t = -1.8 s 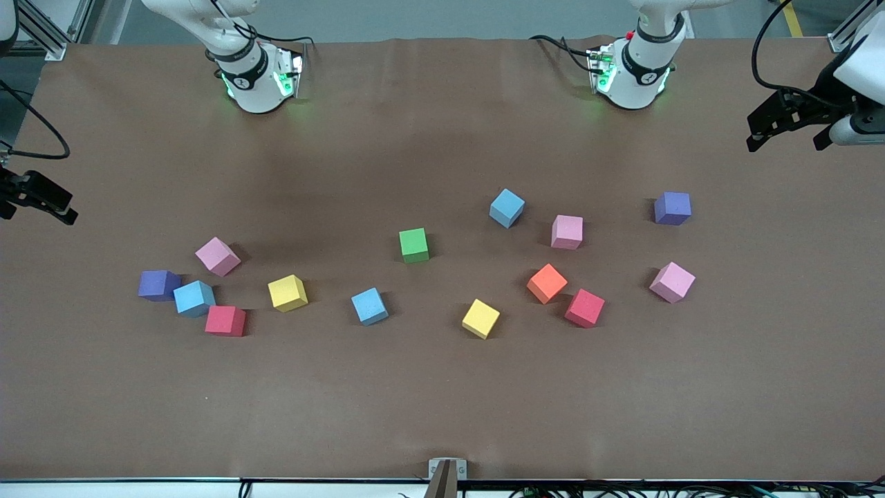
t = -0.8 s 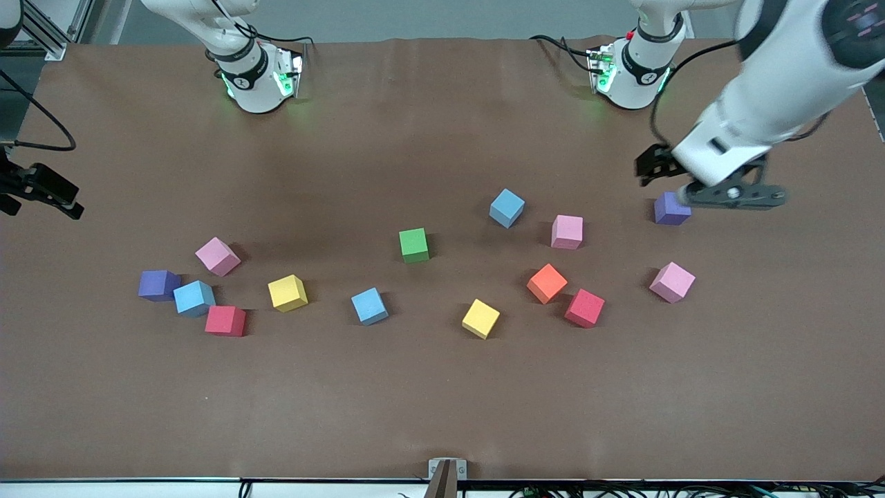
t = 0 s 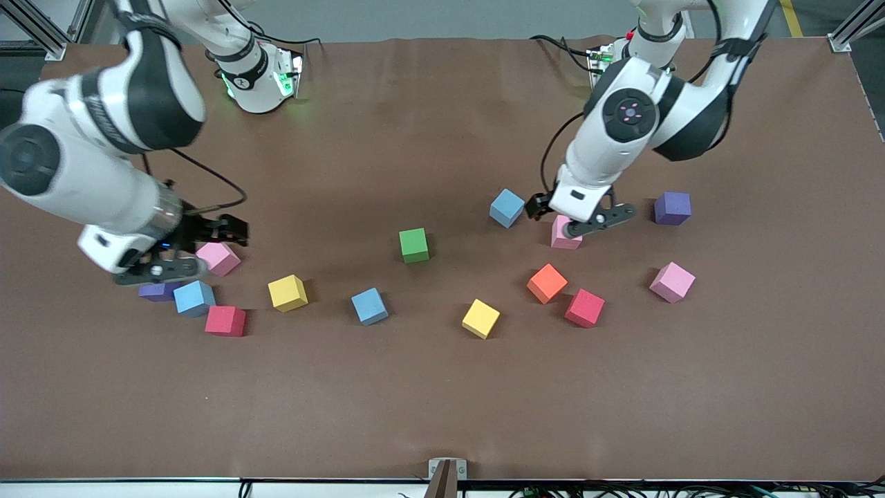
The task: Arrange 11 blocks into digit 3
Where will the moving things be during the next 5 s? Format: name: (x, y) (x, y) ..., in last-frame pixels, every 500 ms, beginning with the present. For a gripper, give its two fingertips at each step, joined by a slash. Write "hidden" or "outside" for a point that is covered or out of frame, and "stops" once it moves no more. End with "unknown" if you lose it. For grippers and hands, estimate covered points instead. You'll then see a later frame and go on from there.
blue cube: (507, 208) (507, 208) (507, 208) (507, 208) (503, 213) (482, 203) (464, 184) (447, 177) stops
green cube: (413, 245) (413, 245) (413, 245) (413, 245) (413, 245) (413, 247) (363, 278) (287, 275) (277, 271) (269, 269) (265, 261)
robot's left gripper: (535, 218)/(574, 205) (499, 228)/(532, 212) (502, 219)/(528, 195) (499, 218)/(521, 195) (497, 219)/(512, 205) (473, 202)/(491, 196) (454, 180)/(474, 179) (437, 174)/(456, 176) (440, 180)/(459, 181) (437, 183)/(458, 184) (434, 191)/(469, 189)
robot's right gripper: (198, 249)/(245, 242) (271, 256)/(314, 246) (370, 239)/(407, 230) (394, 241)/(429, 232) (398, 242)/(431, 233) (403, 247)/(425, 241) (355, 275)/(377, 274) (276, 271)/(298, 280) (267, 267)/(288, 281) (258, 264)/(277, 282) (253, 254)/(269, 275)

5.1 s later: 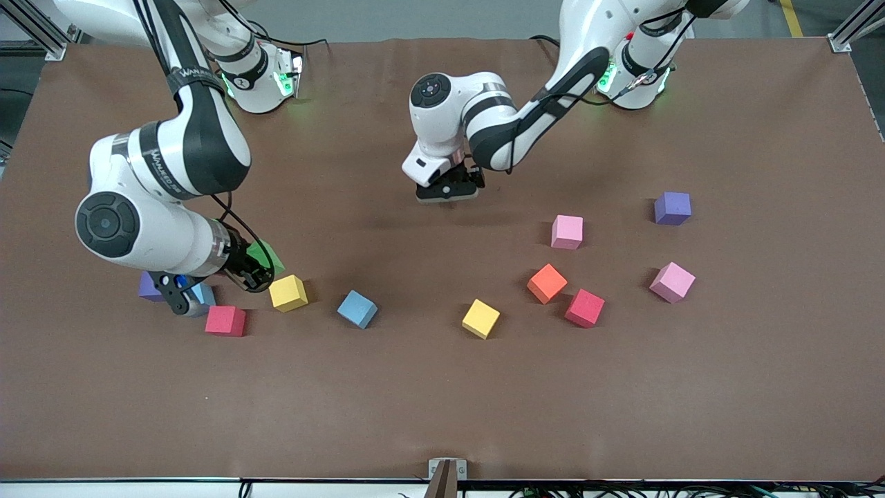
green cube: (264, 260) (301, 235) (349, 210) (388, 196) (403, 193) (411, 189) (418, 184) stops
yellow cube: (480, 318) (480, 318) (480, 318) (480, 318) (479, 319) (477, 323) (477, 306) (490, 264) (492, 226) (483, 204) (478, 194)
robot's left gripper: (435, 197)/(471, 193) (478, 278)/(515, 262) (479, 318)/(505, 292) (479, 335)/(500, 307) (473, 340)/(492, 312) (473, 338)/(488, 316) (478, 320)/(486, 301) (499, 271)/(500, 251) (502, 235)/(500, 217) (489, 211)/(487, 194) (483, 204)/(481, 187)
robot's right gripper: (253, 251)/(268, 272) (297, 223)/(304, 245) (358, 191)/(361, 212) (387, 187)/(387, 207) (403, 184)/(401, 203) (411, 178)/(409, 197) (419, 174)/(417, 193) stops

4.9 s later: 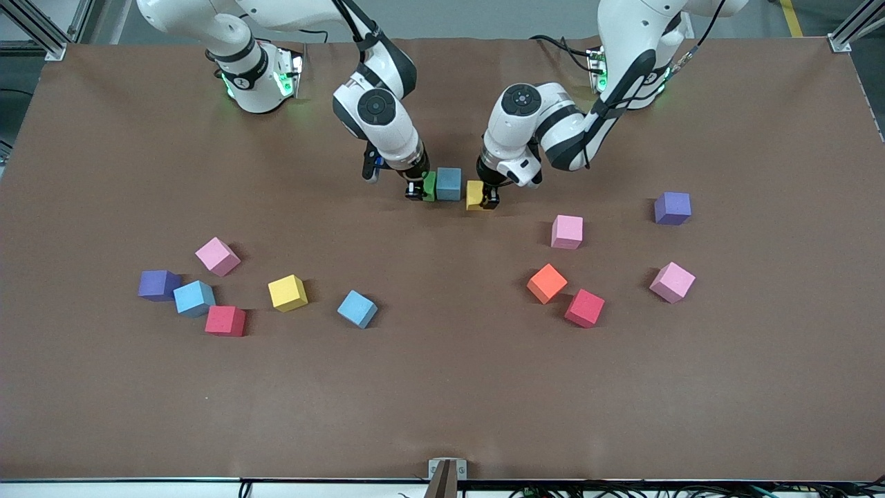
robot's left gripper: (483, 205)/(482, 187) (479, 199)/(478, 182) (478, 196)/(477, 178) (478, 195)/(477, 178) (476, 193)/(475, 176) (475, 192)/(474, 175) (474, 193)/(473, 175) (473, 193)/(472, 176) (473, 198)/(472, 170) (470, 196)/(469, 166) (472, 193)/(471, 163)
robot's right gripper: (425, 175)/(422, 194) (425, 175)/(423, 193) (423, 165)/(420, 197) (425, 166)/(422, 198) (415, 160)/(411, 193) (383, 184)/(381, 219) (364, 196)/(369, 230) (315, 240)/(325, 275) (298, 278)/(307, 313) (290, 295)/(308, 327) (303, 310)/(329, 336)

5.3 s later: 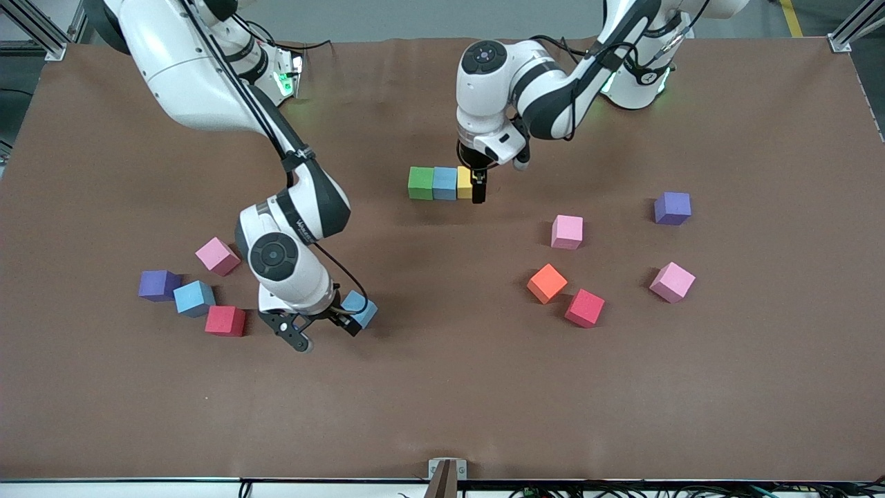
blue cube: (357, 308) (357, 308) (357, 308) (357, 308) (358, 309) (359, 310) (380, 294) (413, 260) (418, 233) (418, 218) (418, 212)
robot's left gripper: (477, 202)/(476, 171) (510, 243)/(519, 209) (542, 287)/(560, 254) (536, 306)/(562, 279) (557, 312)/(584, 288) (545, 310)/(573, 287) (537, 301)/(563, 281) (538, 299)/(564, 276) (537, 298)/(557, 274) (535, 298)/(548, 281) (530, 307)/(545, 291)
robot's right gripper: (322, 304)/(351, 328) (331, 300)/(360, 323) (335, 301)/(363, 323) (339, 302)/(366, 322) (343, 304)/(366, 319) (346, 305)/(365, 318) (363, 297)/(382, 308) (404, 242)/(425, 247) (407, 227)/(429, 230) (405, 216)/(426, 217) (410, 215)/(430, 215)

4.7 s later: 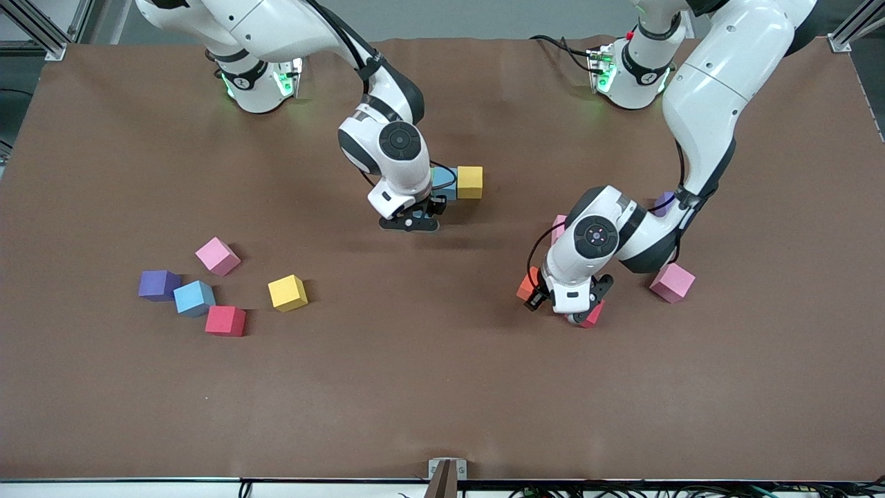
orange cube: (535, 286) (535, 289) (535, 292) (534, 294) (535, 294) (534, 293) (535, 295) (538, 298) (541, 299) (550, 302) (554, 303)
robot's left gripper: (532, 302)/(546, 285) (533, 307)/(549, 291) (531, 308)/(547, 294) (531, 311)/(547, 296) (532, 311)/(549, 296) (530, 310)/(547, 296) (531, 311)/(549, 298) (535, 315)/(553, 301) (537, 314)/(555, 301) (552, 321)/(569, 306) (553, 321)/(571, 306)
robot's right gripper: (408, 215)/(429, 216) (409, 215)/(429, 214) (409, 213)/(429, 212) (408, 212)/(428, 211) (407, 211)/(427, 210) (406, 211)/(427, 210) (406, 211)/(427, 210) (400, 211)/(435, 210) (380, 214)/(417, 218) (304, 258)/(341, 270) (265, 285)/(304, 277)

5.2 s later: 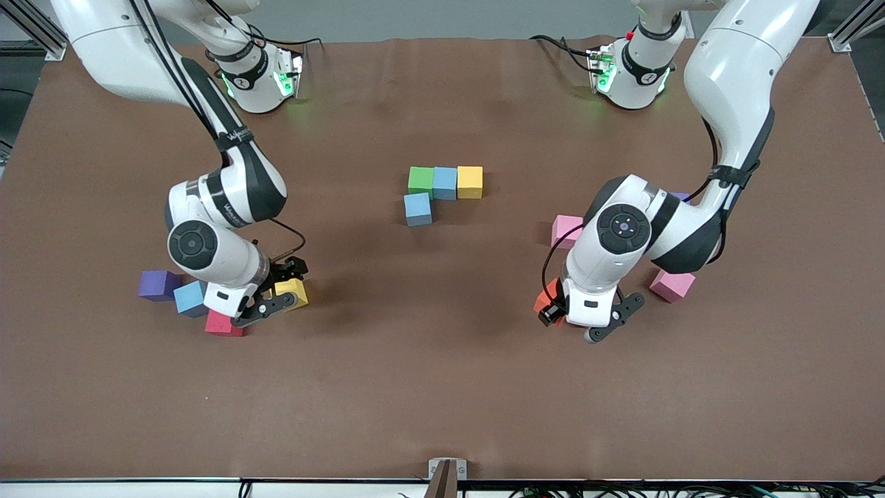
yellow cube: (288, 292) (288, 293) (288, 295) (288, 296) (288, 297) (288, 300) (338, 294) (391, 276) (414, 264) (416, 256) (419, 250)
robot's right gripper: (262, 291)/(298, 276) (263, 299)/(298, 281) (264, 303)/(298, 285) (264, 303)/(298, 285) (271, 301)/(299, 287) (275, 305)/(296, 294) (330, 293)/(353, 288) (383, 275)/(405, 270) (404, 261)/(425, 256) (403, 251)/(425, 247) (405, 245)/(426, 242)

